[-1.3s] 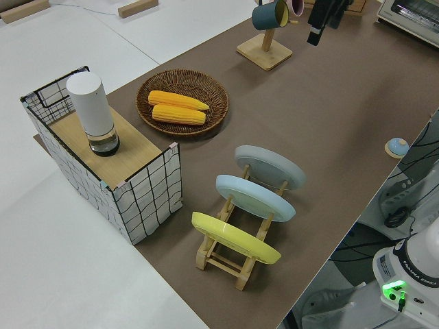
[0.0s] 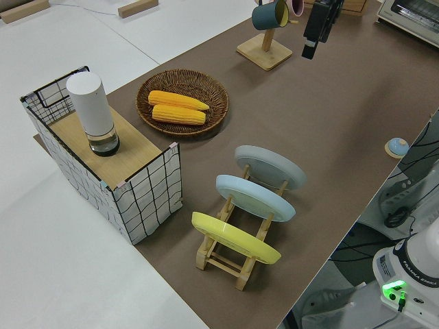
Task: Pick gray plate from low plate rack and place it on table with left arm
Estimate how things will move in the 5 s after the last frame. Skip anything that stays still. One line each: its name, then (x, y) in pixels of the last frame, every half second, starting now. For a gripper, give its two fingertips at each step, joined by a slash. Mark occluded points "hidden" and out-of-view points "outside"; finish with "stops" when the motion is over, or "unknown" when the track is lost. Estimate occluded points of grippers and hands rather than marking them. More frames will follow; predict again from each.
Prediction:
gray plate: (270, 167) (270, 167) (270, 167) (270, 167) (270, 167) (272, 160) (273, 153) (298, 120) (309, 116) (316, 121) (321, 125)
black robot gripper: (307, 58)/(322, 41) (287, 100)/(302, 85) (267, 142)/(282, 128) (261, 163)/(272, 150) (263, 169)/(270, 158) (266, 158)/(271, 150) (269, 147)/(272, 143) (292, 119)/(295, 115) (303, 118)/(305, 114) (309, 124)/(311, 120) (314, 130)/(316, 127)

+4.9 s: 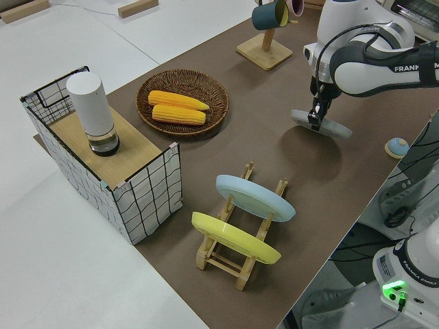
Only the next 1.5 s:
gray plate: (322, 124) (318, 133) stops
black robot gripper: (315, 130)/(316, 126) (311, 135)/(314, 129) (304, 106)/(308, 98) (299, 81)/(304, 72)

